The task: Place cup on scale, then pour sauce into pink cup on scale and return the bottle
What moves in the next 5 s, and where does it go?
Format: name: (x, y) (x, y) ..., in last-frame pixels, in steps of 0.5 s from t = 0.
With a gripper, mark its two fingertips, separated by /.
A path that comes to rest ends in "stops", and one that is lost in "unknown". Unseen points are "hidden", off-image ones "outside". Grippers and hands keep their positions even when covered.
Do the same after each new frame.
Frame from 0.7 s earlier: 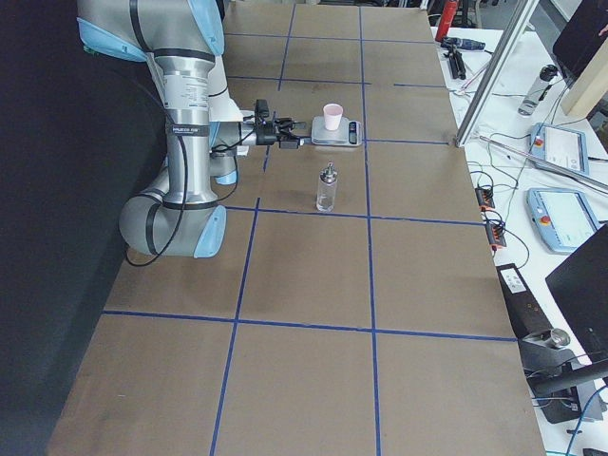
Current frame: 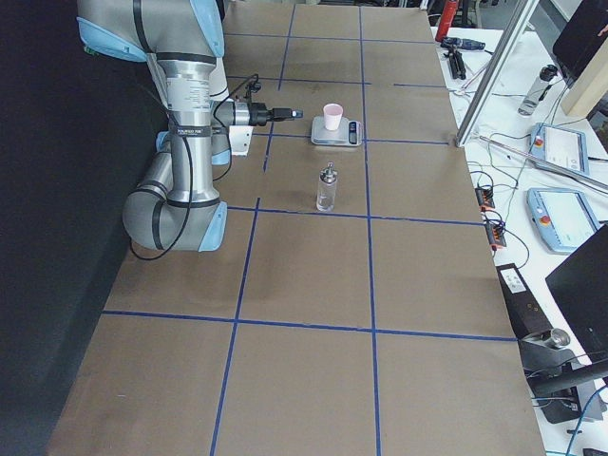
robot's right gripper: (295, 118)/(303, 115) (299, 111)/(308, 104) (311, 107)/(318, 93) (313, 108)/(320, 94) (311, 120)/(319, 117) (309, 137)/(317, 142) (310, 185)/(318, 189) (329, 209)/(334, 200) (378, 229)/(390, 215) (402, 285)/(425, 282) (386, 311)/(406, 329)

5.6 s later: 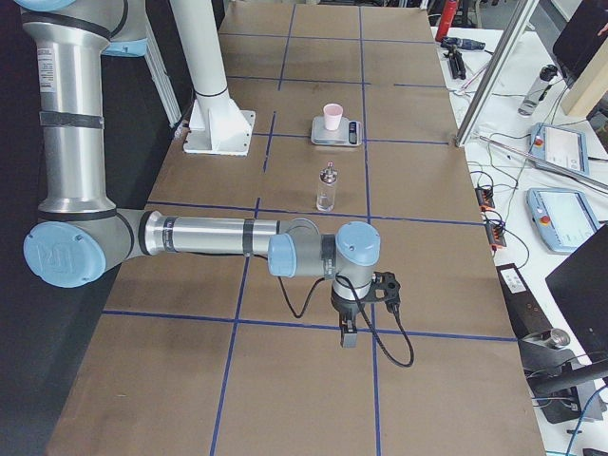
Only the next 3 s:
robot's right gripper: (342, 309)/(345, 342) (332, 299)/(331, 332) (334, 297)/(333, 330) (334, 298)/(332, 331) (334, 297)/(333, 330) (334, 301)/(332, 333) (334, 310)/(333, 343)

